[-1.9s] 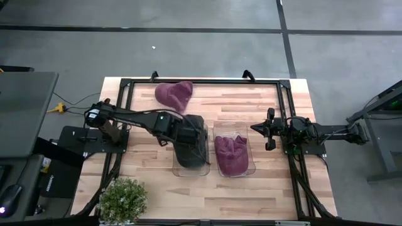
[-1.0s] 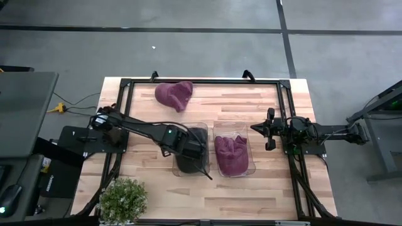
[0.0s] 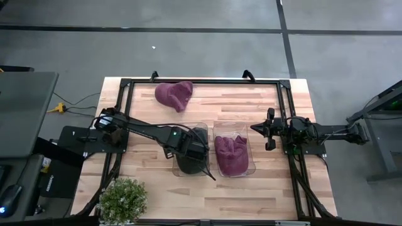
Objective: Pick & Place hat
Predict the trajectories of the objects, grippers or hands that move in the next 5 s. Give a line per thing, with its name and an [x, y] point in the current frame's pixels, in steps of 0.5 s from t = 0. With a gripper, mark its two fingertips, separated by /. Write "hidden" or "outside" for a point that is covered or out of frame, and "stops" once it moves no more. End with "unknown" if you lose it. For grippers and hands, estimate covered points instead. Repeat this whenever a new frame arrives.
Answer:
robot's left gripper: [191, 145]/[191, 145] [194, 146]/[194, 146] [195, 144]/[195, 144] [194, 146]/[194, 146] [195, 146]/[195, 146] [197, 142]/[192, 151] [197, 133]/[194, 143] [192, 141]/[192, 141] [192, 141]/[192, 141] [193, 118]/[193, 118] [190, 102]/[190, 102]

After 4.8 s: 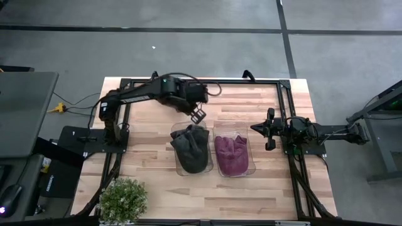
robot's left gripper: [192, 107]/[192, 107] [184, 91]/[184, 91] [175, 77]/[175, 77] [174, 88]/[174, 88] [168, 83]/[168, 83] [160, 85]/[160, 85] [156, 79]/[156, 79] [152, 86]/[155, 84] [153, 92]/[158, 88] [169, 92]/[173, 89] [173, 90]/[178, 87]

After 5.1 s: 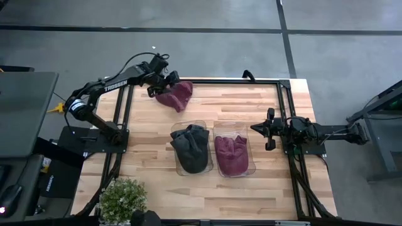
maroon cap: [175, 95] [175, 95] [175, 95] [175, 95] [175, 95] [176, 94] [178, 90] [183, 85] [201, 82] [218, 83] [228, 78]
robot's left gripper: [171, 90]/[176, 87] [169, 85]/[174, 82] [170, 83]/[176, 83] [168, 90]/[174, 91] [168, 89]/[173, 90] [170, 90]/[172, 91] [172, 91]/[172, 91] [178, 80]/[178, 80] [194, 78]/[194, 78] [209, 81]/[209, 81] [219, 77]/[219, 77]
robot's right gripper: [250, 128]/[250, 127] [250, 127]/[250, 127] [250, 127]/[250, 127] [250, 127]/[250, 127] [250, 127]/[250, 127] [250, 127]/[250, 127] [250, 127]/[250, 127] [250, 127]/[250, 127] [251, 127]/[251, 127] [251, 126]/[251, 126] [255, 113]/[255, 113]

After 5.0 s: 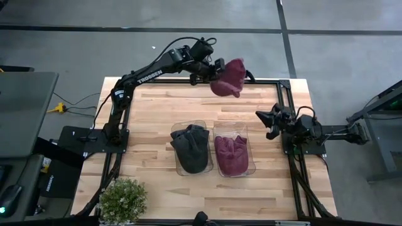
maroon cap: [228, 78] [227, 78] [229, 81] [231, 84] [232, 86] [233, 87] [234, 88] [232, 93] [230, 101] [232, 102] [236, 106]
robot's left gripper: [219, 77]/[219, 77] [219, 77]/[219, 77] [219, 78]/[219, 78] [222, 82]/[222, 82] [223, 83]/[223, 83] [223, 84]/[223, 84] [224, 84]/[224, 84] [222, 84]/[225, 84] [220, 84]/[227, 84] [206, 72]/[213, 72] [204, 70]/[209, 69]
robot's right gripper: [255, 113]/[255, 113] [258, 105]/[259, 103] [255, 96]/[256, 95] [242, 86]/[243, 87] [231, 86]/[234, 87] [231, 85]/[233, 86] [231, 88]/[231, 88] [231, 88]/[231, 88] [231, 89]/[231, 89] [232, 88]/[232, 88] [243, 81]/[243, 81]

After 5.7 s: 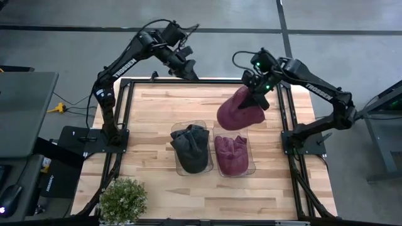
maroon cap: [241, 110] [240, 111] [242, 113] [244, 119] [242, 128] [239, 139] [238, 145] [237, 149] [236, 151] [234, 151] [233, 151]
robot's left gripper: [195, 80]/[198, 80] [188, 77]/[192, 77] [191, 99]/[194, 99] [179, 107]/[181, 108] [179, 109]/[181, 114] [180, 116]/[181, 122] [175, 118]/[176, 123] [175, 119]/[176, 125] stops
robot's right gripper: [238, 107]/[238, 107] [239, 110]/[239, 110] [242, 113]/[242, 113] [245, 117]/[245, 117] [246, 130]/[246, 130] [242, 144]/[242, 144] [242, 149]/[242, 149] [238, 151]/[238, 151] [237, 156]/[237, 156] [230, 154]/[230, 154] [228, 150]/[228, 150]

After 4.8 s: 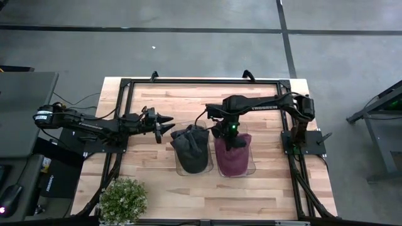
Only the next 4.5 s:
robot's left gripper: [174, 119]/[175, 124] [171, 122]/[172, 127] [166, 122]/[165, 128] [159, 127]/[158, 132] stops
robot's right gripper: [227, 151]/[227, 151] [229, 151]/[229, 151] [228, 151]/[228, 151] [227, 151]/[227, 151] [226, 149]/[226, 149] [224, 144]/[224, 144] [225, 145]/[224, 143] [232, 142]/[226, 135] [233, 139]/[228, 131] [234, 130]/[234, 130]

